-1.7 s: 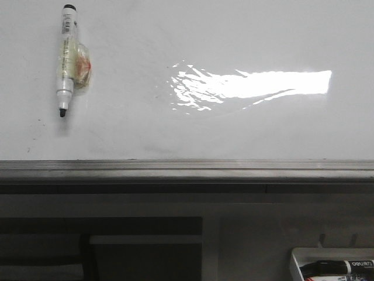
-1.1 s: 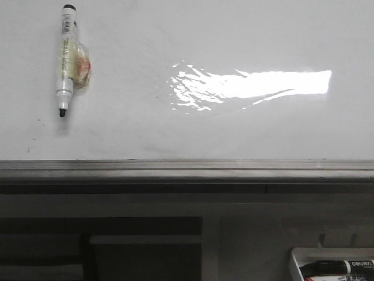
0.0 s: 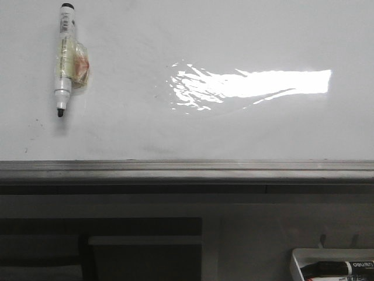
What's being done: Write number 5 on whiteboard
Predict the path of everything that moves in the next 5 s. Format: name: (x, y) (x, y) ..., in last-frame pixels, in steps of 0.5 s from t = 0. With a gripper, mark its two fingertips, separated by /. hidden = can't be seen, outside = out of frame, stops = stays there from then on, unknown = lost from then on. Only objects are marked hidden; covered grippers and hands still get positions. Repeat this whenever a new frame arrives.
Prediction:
white marker with taped red magnet: (67, 60) (67, 60) (67, 60) (74, 59) (86, 62) (112, 86) (138, 110) (146, 92) (154, 74) (150, 90) (147, 94)
left gripper: outside outside (78, 84)/(41, 7) (87, 88)/(66, 20) (96, 99)/(91, 41) (97, 135)/(92, 83) (99, 171)/(93, 126) (110, 152)/(106, 104) (122, 132)/(118, 82) (111, 149)/(109, 98) (111, 152)/(108, 101)
right gripper: outside outside outside outside outside outside outside outside (146, 66)/(165, 57) (152, 78)/(171, 70) (150, 81)/(169, 73)

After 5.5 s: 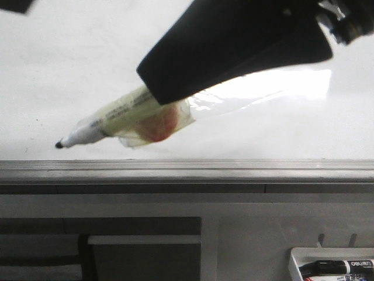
white marker with taped red magnet: (152, 96) (174, 37) (183, 2) (208, 0) (261, 27) (264, 8) (263, 4) (263, 6) (245, 1) (248, 17) (256, 37)
right gripper: (149, 88)/(168, 79) (169, 26)/(181, 25) (178, 0)/(190, 0) (206, 0)/(217, 0) (262, 15)/(273, 13) (266, 0)/(277, 0) (263, 0)/(272, 0) (263, 0)/(272, 0) (246, 0)/(256, 0) (245, 12)/(257, 11) (248, 27)/(263, 24)

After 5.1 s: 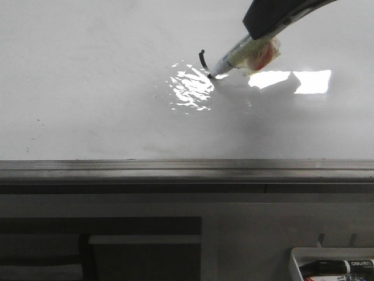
white marker with taped red magnet: (257, 42) (303, 47) (272, 40) (243, 27) (250, 10) (255, 13) (285, 18) (325, 7) hidden (184, 0) (157, 0)
right gripper: (249, 30)/(264, 27) (293, 38)/(309, 34) (260, 30)/(277, 27) (233, 17)/(250, 15) (243, 3)/(258, 3) (247, 6)/(262, 3) (276, 8)/(291, 5) (318, 2)/(333, 1) outside outside outside

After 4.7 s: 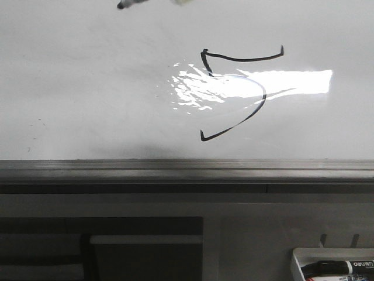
white marker with taped red magnet: (184, 0) (139, 0) (136, 0) (134, 0) (130, 13) (126, 29) (127, 41) (143, 38) (143, 38) (143, 39) (138, 35)
left gripper: outside outside outside (95, 7)/(82, 0) (104, 25)/(89, 19) (115, 48)/(98, 44) (129, 64)/(111, 63) (154, 56)/(136, 60) (154, 56)/(136, 60) (157, 56)/(137, 62) (168, 52)/(133, 65)

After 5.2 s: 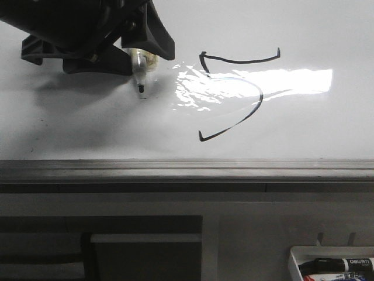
left gripper: (173, 51)/(131, 66) (170, 38)/(118, 59) outside outside outside outside outside outside outside outside outside

